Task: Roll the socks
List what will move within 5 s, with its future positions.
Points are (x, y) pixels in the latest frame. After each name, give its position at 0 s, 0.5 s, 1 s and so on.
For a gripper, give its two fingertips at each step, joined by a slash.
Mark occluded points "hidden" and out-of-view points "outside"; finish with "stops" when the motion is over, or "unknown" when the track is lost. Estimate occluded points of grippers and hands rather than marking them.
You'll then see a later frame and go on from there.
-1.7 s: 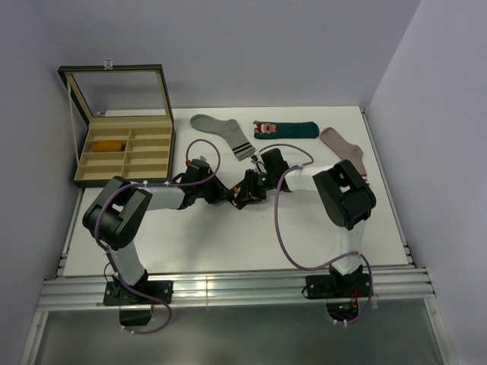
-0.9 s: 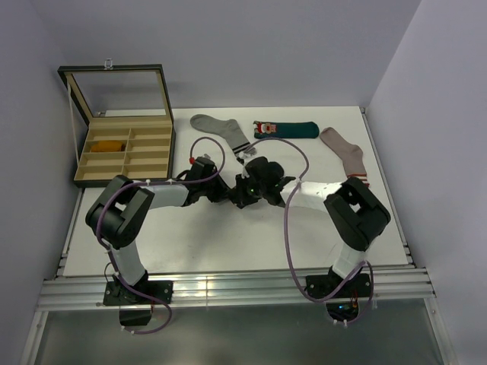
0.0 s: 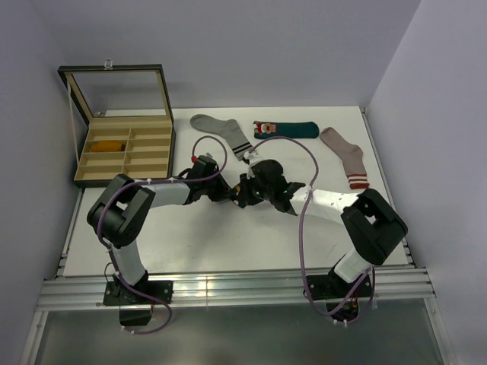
dark navy patterned sock: (256, 182) (256, 181) (254, 181) (251, 183) (247, 185) (248, 188) (249, 191) stops
robot's left gripper: (234, 195)/(235, 194) (234, 194)/(235, 194) (234, 194)/(235, 194) (233, 194)/(233, 193) (228, 190)/(229, 189) (219, 190)/(227, 185) (216, 208)/(219, 206) (223, 206)/(225, 204) stops
robot's right gripper: (239, 197)/(242, 196) (239, 202)/(242, 201) (239, 202)/(242, 200) (237, 203)/(241, 201) (233, 203)/(233, 203) (232, 210)/(232, 210) stops

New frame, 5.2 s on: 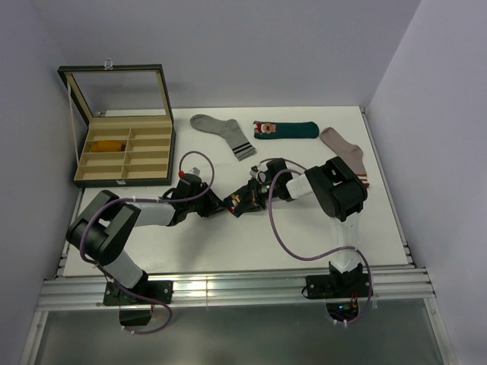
dark navy patterned sock: (250, 194) (250, 194) (250, 194) (250, 194) (252, 193) (256, 190) (257, 189) stops
robot's left gripper: (224, 208)/(227, 206) (225, 207)/(228, 205) (225, 206)/(228, 204) (226, 205)/(230, 202) (227, 202)/(229, 201) (231, 198)/(232, 197) stops
robot's right gripper: (236, 211)/(236, 211) (236, 211)/(236, 211) (236, 211)/(236, 211) (236, 211)/(236, 211) (236, 210)/(237, 210) (240, 203)/(242, 202) (238, 204)/(239, 204) (243, 203)/(245, 203) (231, 207)/(237, 203) stops

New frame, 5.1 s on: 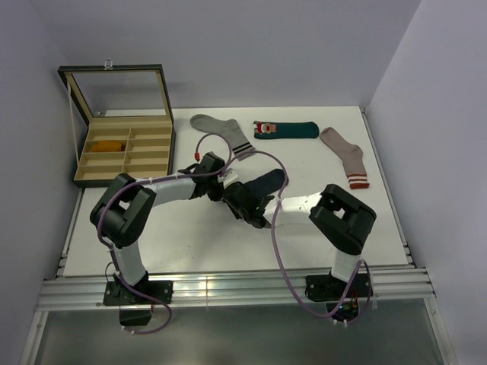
dark navy patterned sock: (259, 187) (258, 191) (258, 193) (259, 194) (259, 196) stops
robot's left gripper: (230, 196)/(232, 196) (216, 202)/(225, 196) (215, 201)/(226, 193) (223, 206)/(232, 199) (227, 203)/(235, 197) (231, 201)/(233, 200) (231, 200)/(231, 200) (230, 200)/(230, 200) (231, 200)/(231, 200) (222, 203)/(230, 199) (220, 202)/(231, 195)

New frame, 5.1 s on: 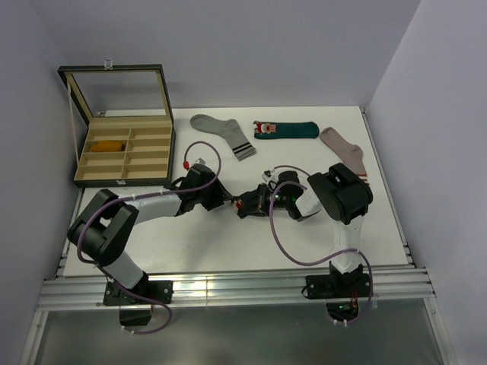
robot's left gripper: (224, 202)/(232, 197) (227, 204)/(232, 201) (230, 204)/(235, 201) (232, 204)/(239, 200) (235, 202)/(237, 201) (238, 200)/(240, 200) (239, 200)/(241, 200) (238, 200)/(240, 199) (233, 198)/(235, 197) (213, 203)/(227, 193) (219, 203)/(232, 194)
robot's right gripper: (240, 211)/(240, 211) (240, 211)/(240, 211) (240, 212)/(240, 212) (240, 212)/(240, 212) (241, 211)/(241, 211) (244, 206)/(248, 207) (239, 205)/(245, 203) (237, 209)/(243, 207) (237, 208)/(241, 206) (237, 208)/(237, 208) (240, 211)/(240, 211)

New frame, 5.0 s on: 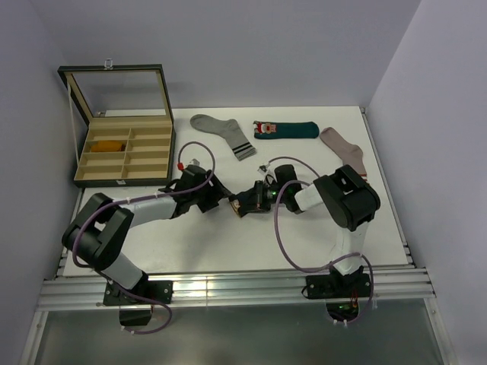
robot's left gripper: (218, 203)/(231, 194) (230, 204)/(237, 200) (236, 201)/(238, 200) (234, 201)/(236, 200) (234, 201)/(236, 200) (234, 200)/(236, 200) (215, 203)/(231, 194) (222, 198)/(234, 190) (228, 203)/(238, 197) (233, 200)/(237, 197) (234, 198)/(237, 196)
robot's right gripper: (240, 211)/(240, 211) (242, 211)/(242, 211) (243, 209)/(246, 210) (237, 207)/(246, 204) (236, 214)/(243, 210) (240, 210)/(240, 210) (241, 206)/(241, 206) (244, 209)/(244, 209) (243, 209)/(243, 209) (244, 207)/(244, 208) (242, 196)/(247, 195)

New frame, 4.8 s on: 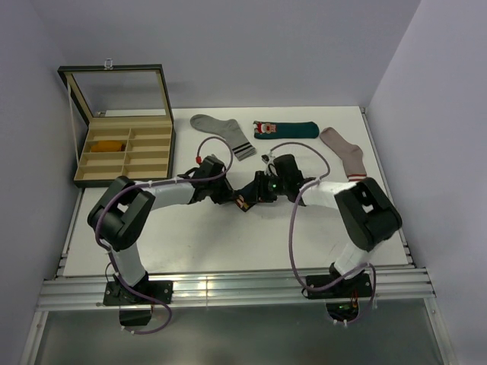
dark navy patterned sock: (253, 193) (253, 193) (251, 191) (248, 188) (241, 191) (235, 194) (235, 193) (236, 193) (239, 194) (243, 194) (245, 193)
robot's left gripper: (234, 198)/(237, 197) (234, 198)/(237, 197) (234, 198)/(236, 196) (225, 196)/(233, 192) (206, 205)/(220, 195) (208, 204)/(219, 195) (214, 207)/(224, 199) (216, 205)/(223, 198) (223, 199)/(226, 196) stops
robot's right gripper: (244, 200)/(248, 200) (238, 201)/(244, 199) (236, 207)/(242, 204) (235, 201)/(237, 200) (227, 206)/(227, 206) (227, 208)/(227, 208) (229, 207)/(229, 207) (228, 208)/(228, 208) (230, 206)/(232, 206) (235, 207)/(242, 203) (225, 209)/(232, 203)

